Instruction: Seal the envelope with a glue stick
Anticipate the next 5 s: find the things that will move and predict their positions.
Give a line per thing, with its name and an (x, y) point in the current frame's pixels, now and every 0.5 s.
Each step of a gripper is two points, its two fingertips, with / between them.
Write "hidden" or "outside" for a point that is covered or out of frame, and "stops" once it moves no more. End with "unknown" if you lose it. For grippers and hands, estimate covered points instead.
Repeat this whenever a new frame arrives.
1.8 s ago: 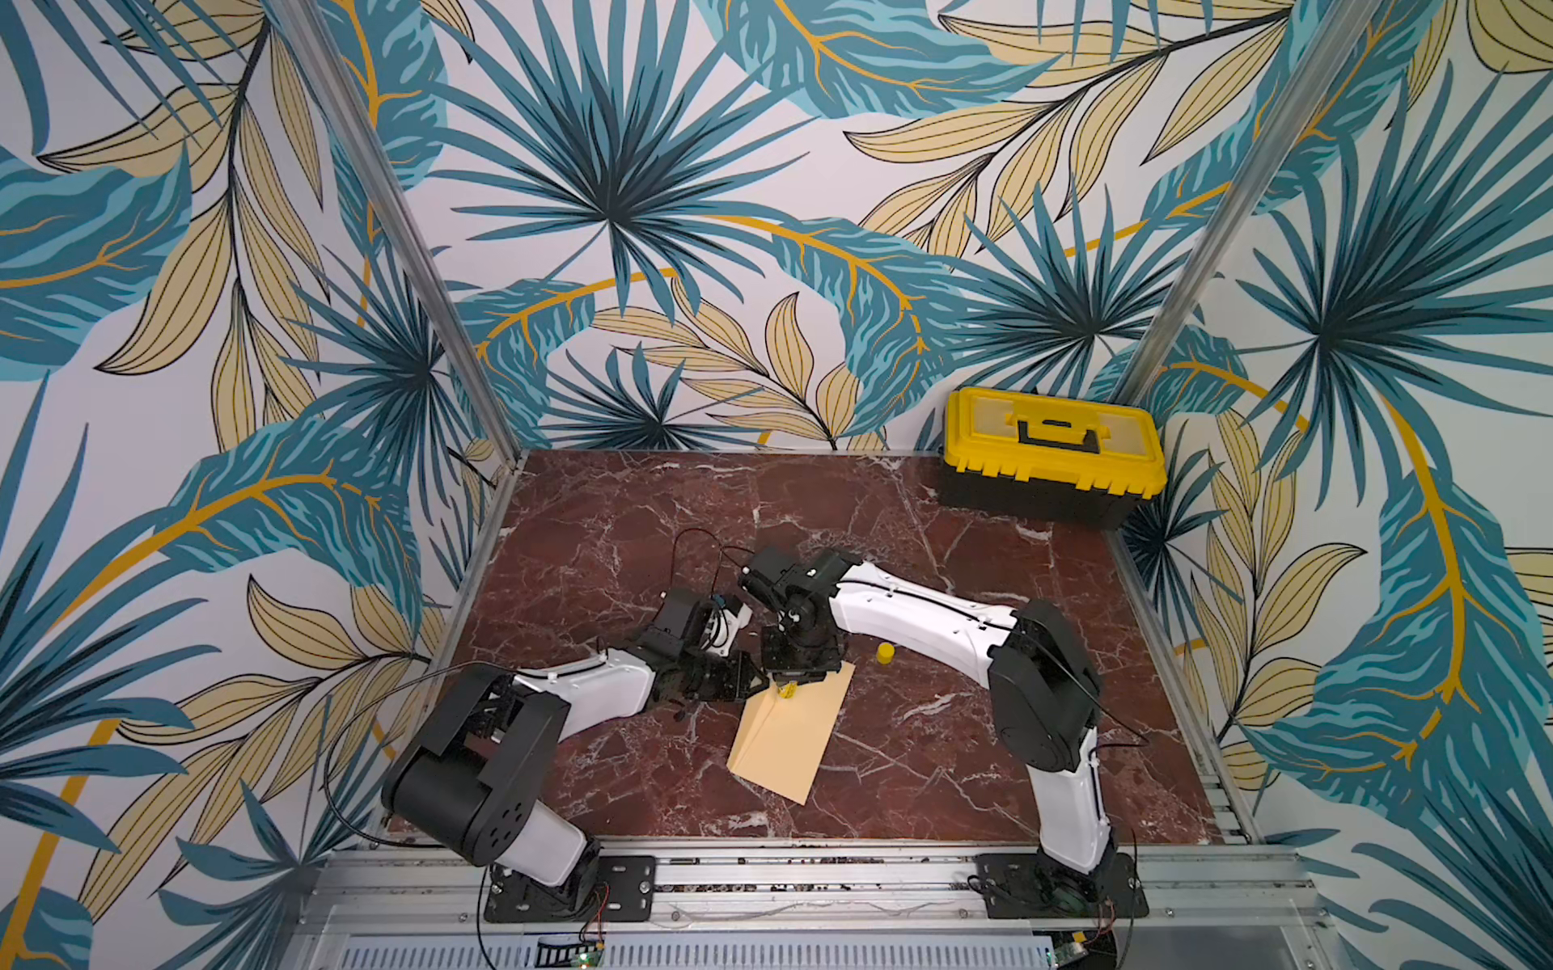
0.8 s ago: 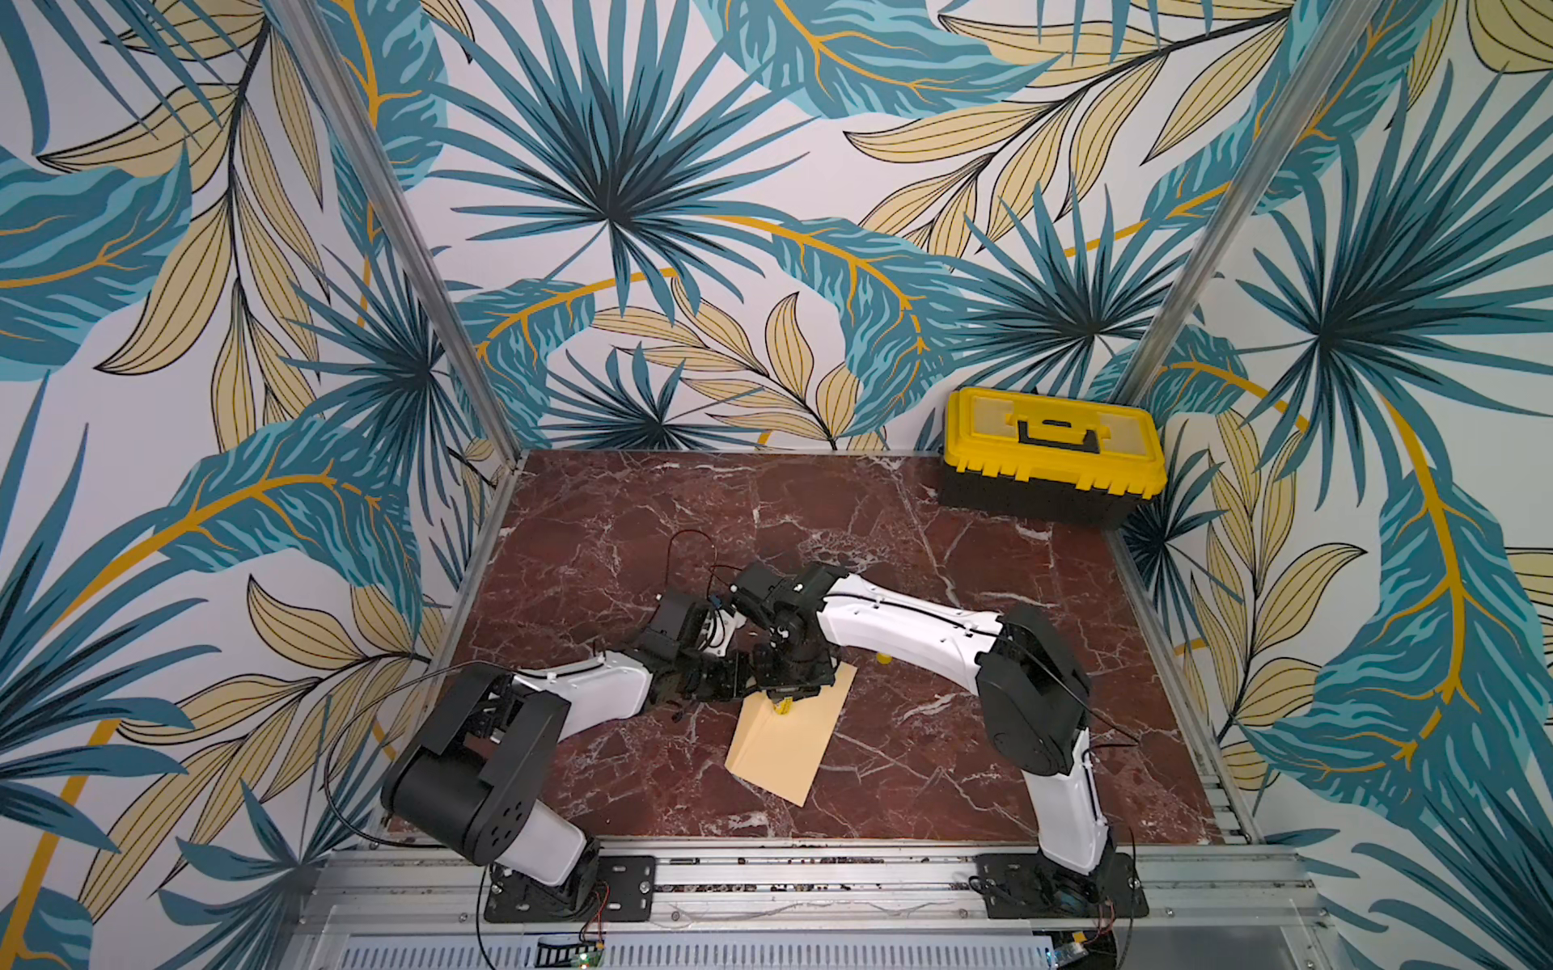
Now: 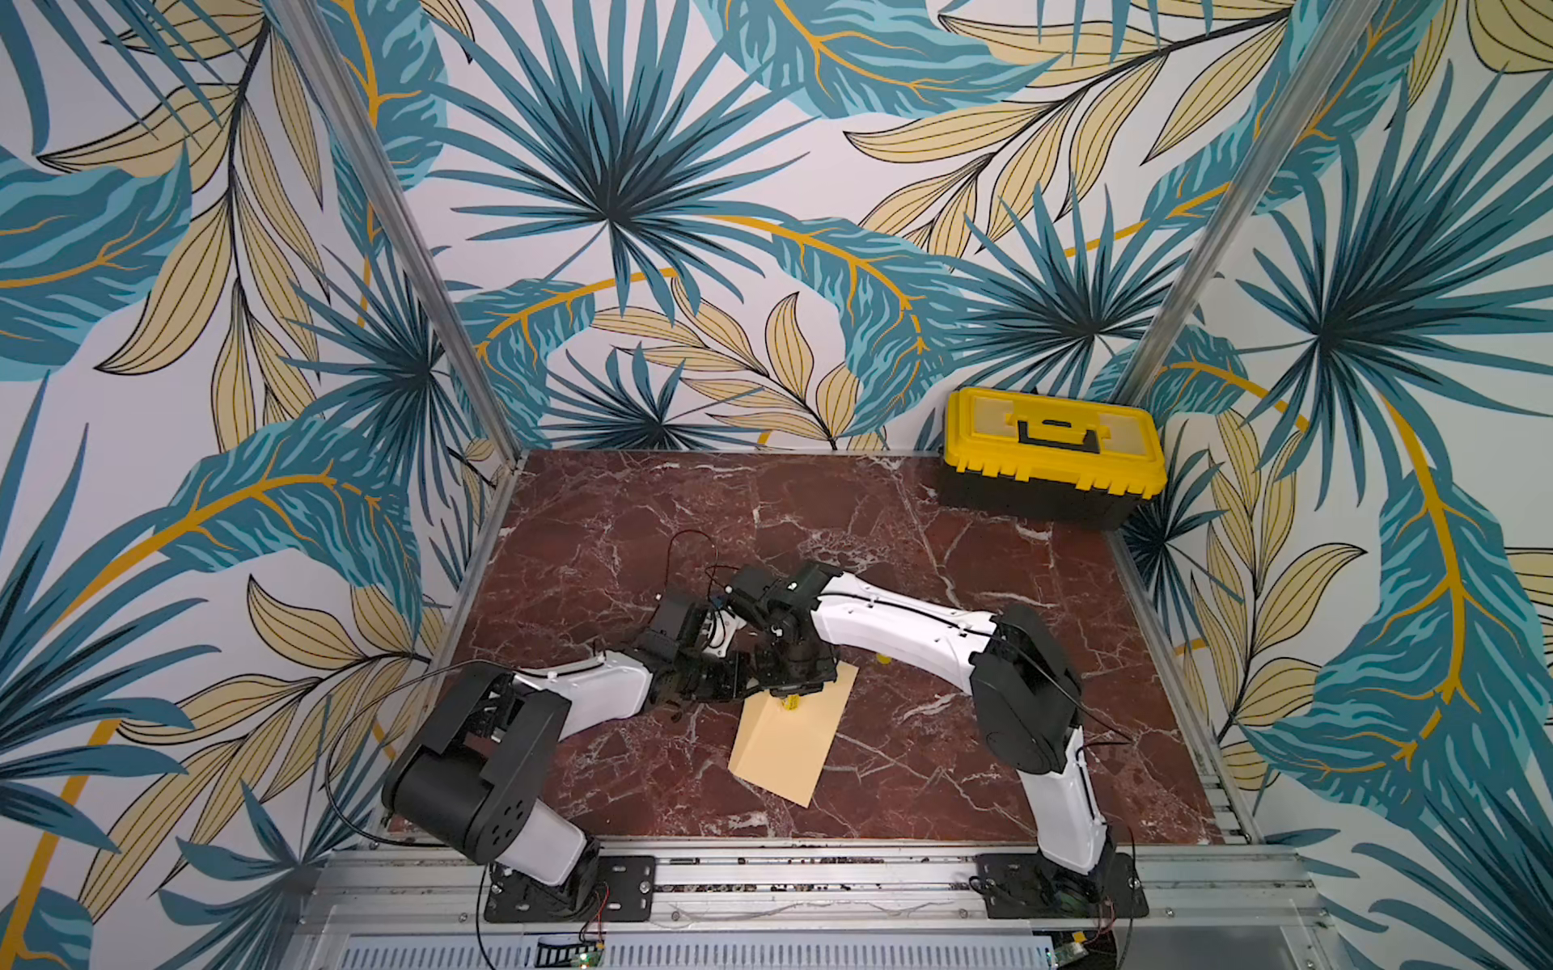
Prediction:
yellow and white glue stick: (791, 698) (792, 697) (795, 694) (802, 689) (801, 691) (799, 694) (808, 702) (825, 675) (855, 647) stops
right gripper: (781, 694)/(801, 696) (783, 692)/(802, 695) (786, 689)/(805, 692) (792, 684)/(812, 687) (791, 686)/(811, 689) (789, 689)/(809, 692) (798, 697)/(818, 698) (818, 668)/(832, 676) (853, 638)/(858, 652) stops

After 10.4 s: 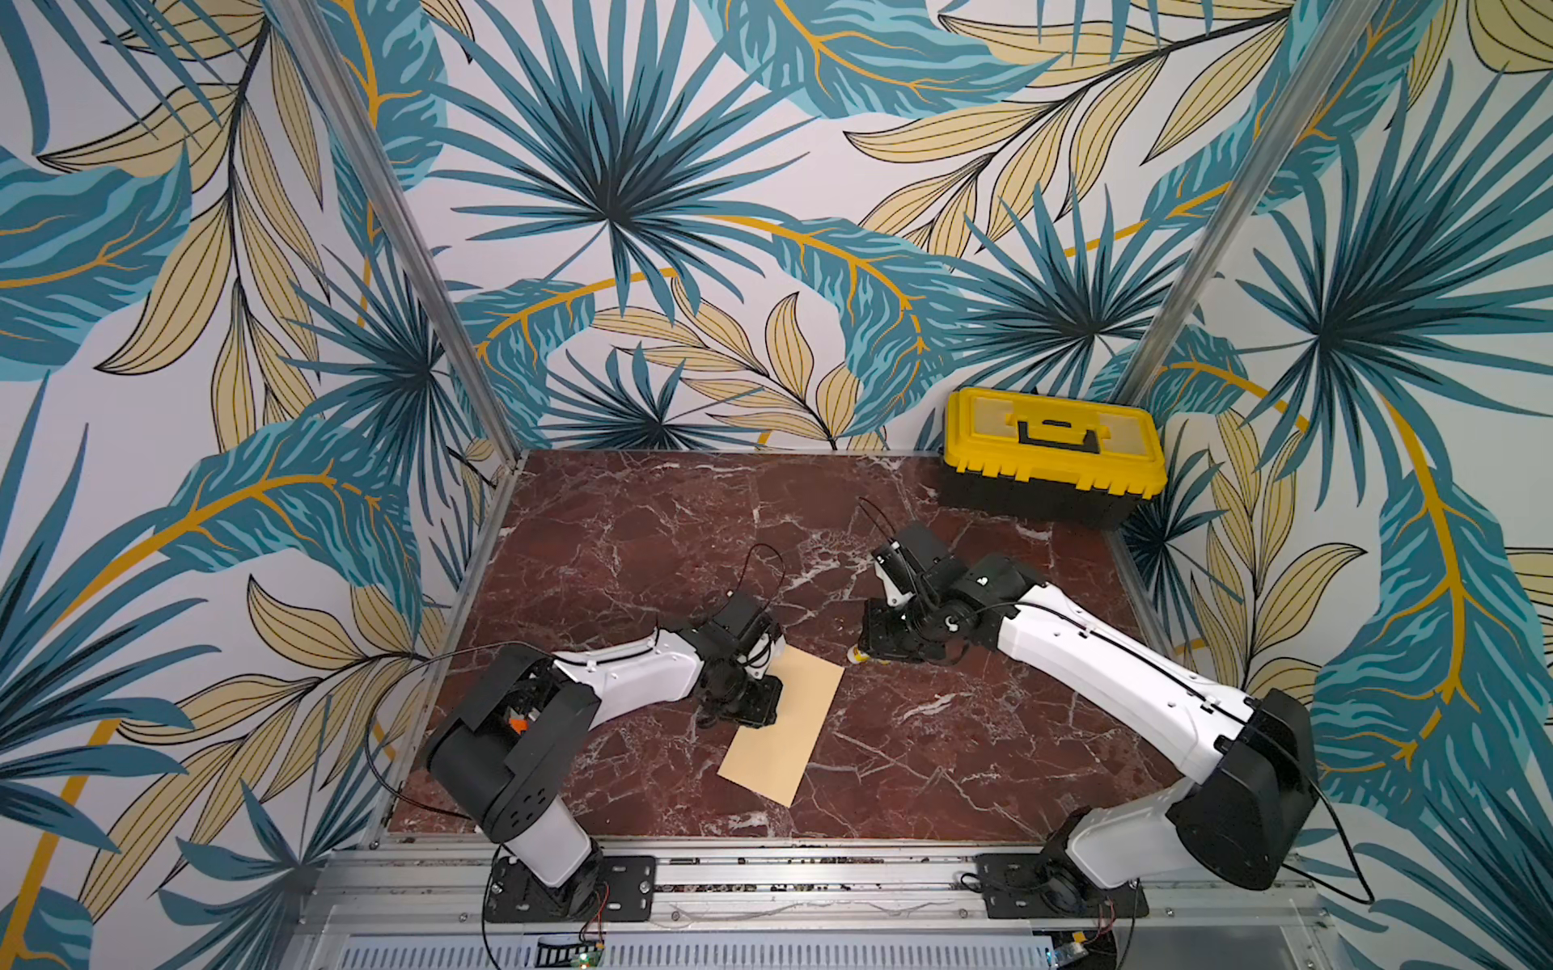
yellow and white glue stick: (866, 650) (866, 650) (873, 648) (882, 645) (895, 640) (914, 638) (946, 635) (974, 640) (968, 587) (955, 539) (934, 498)
left gripper: (767, 720)/(757, 725) (773, 720)/(763, 725) (776, 711)/(766, 715) (778, 697)/(768, 702) (782, 685)/(772, 690) (795, 672)/(785, 677) (824, 653)/(814, 658) (857, 657)/(847, 662) (881, 599)/(878, 605) (883, 545)/(881, 553) (877, 502)/(877, 517)
right gripper: (864, 643)/(869, 657) (864, 643)/(869, 657) (871, 640)/(876, 654) (880, 636)/(886, 650) (892, 630)/(899, 645) (912, 628)/(919, 643) (944, 625)/(951, 640) (973, 630)/(978, 647) (972, 578)/(967, 593) (959, 530)/(950, 545) (941, 492)/(930, 507)

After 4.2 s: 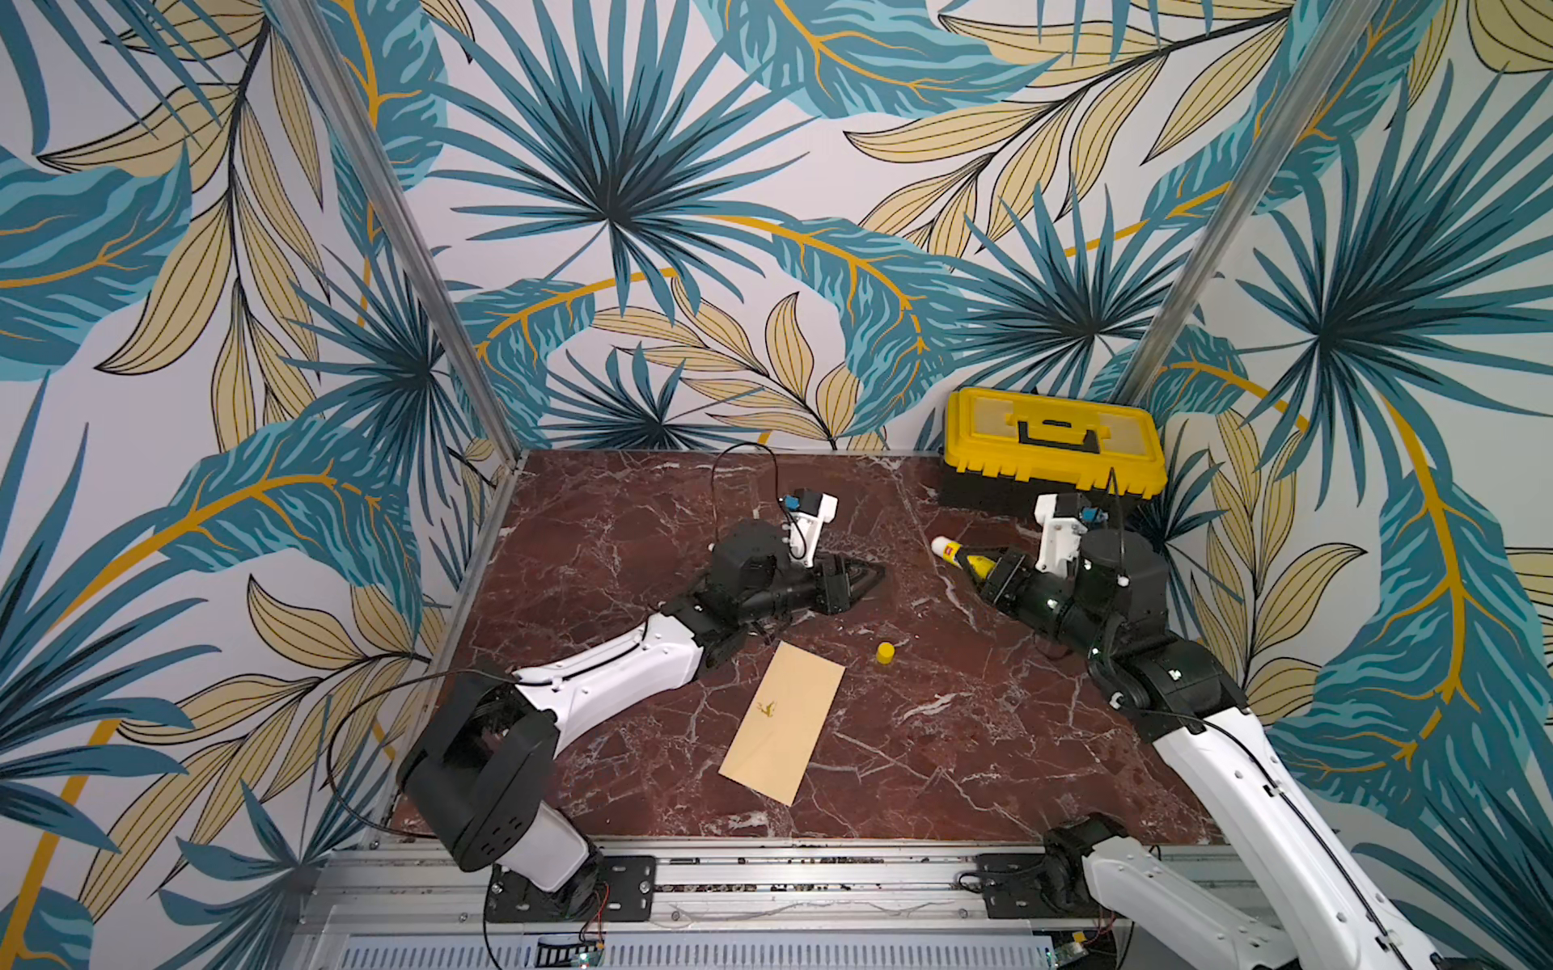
yellow and white glue stick: (966, 560) (945, 520) (924, 479) (903, 439) (876, 456) (943, 461) (937, 478) stops
left gripper: (886, 567)/(883, 572) (880, 525)/(879, 536) (874, 482)/(875, 500) (869, 439)/(871, 463) (864, 449)/(871, 466) (820, 510)/(820, 522) (781, 645)/(774, 657) (772, 701)/(762, 706) (778, 706)/(768, 711) (785, 712)/(775, 717) (786, 716)/(776, 721)
right gripper: (968, 550)/(961, 565) (950, 512)/(941, 527) (933, 474)/(921, 489) (915, 436)/(900, 451) (886, 451)/(874, 466) (951, 458)/(937, 471) (944, 473)/(929, 485) stops

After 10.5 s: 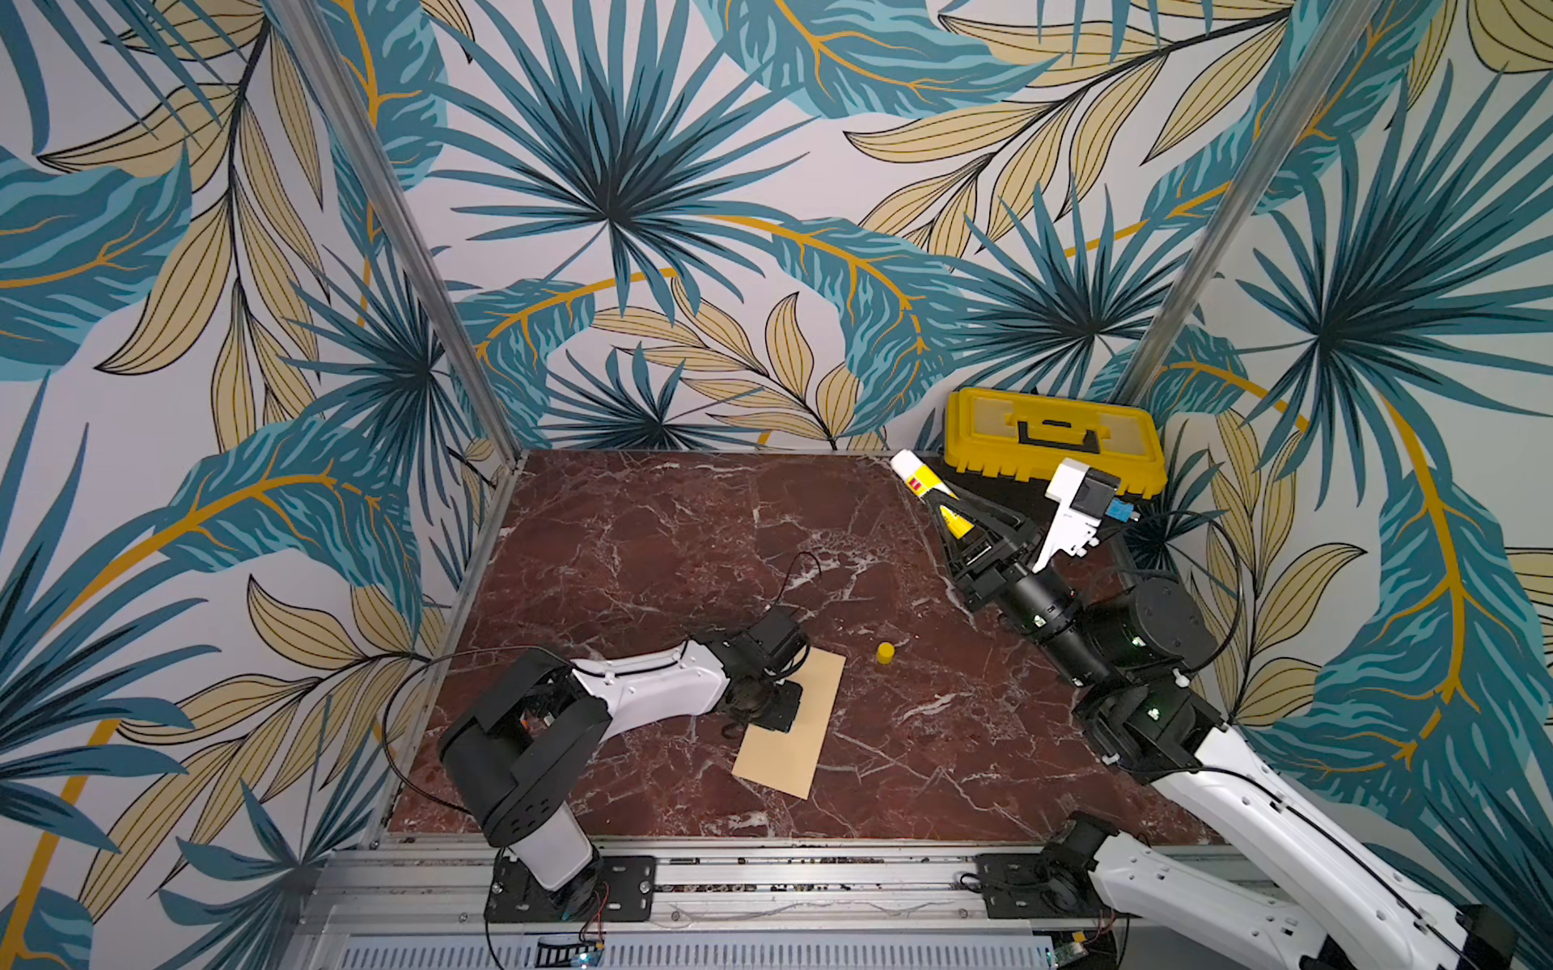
yellow and white glue stick: (932, 492) (937, 495) (941, 503) (968, 524) (968, 521) (922, 466) (898, 463) (869, 461) (860, 468) stops
left gripper: (789, 725)/(779, 727) (784, 725)/(774, 727) (804, 697)/(794, 699) (854, 645)/(847, 655) (857, 529)/(857, 541) (859, 458)/(861, 475) (864, 449)/(866, 466) (857, 449)/(861, 468) (846, 450)/(854, 468) stops
right gripper: (939, 490)/(925, 502) (944, 490)/(929, 502) (946, 496)/(931, 508) (973, 517)/(959, 529) (975, 517)/(961, 529) (932, 461)/(917, 473) (910, 456)/(895, 470) (878, 456)/(864, 470) (872, 461)/(857, 476) (869, 465)/(854, 479) (880, 479)/(864, 495)

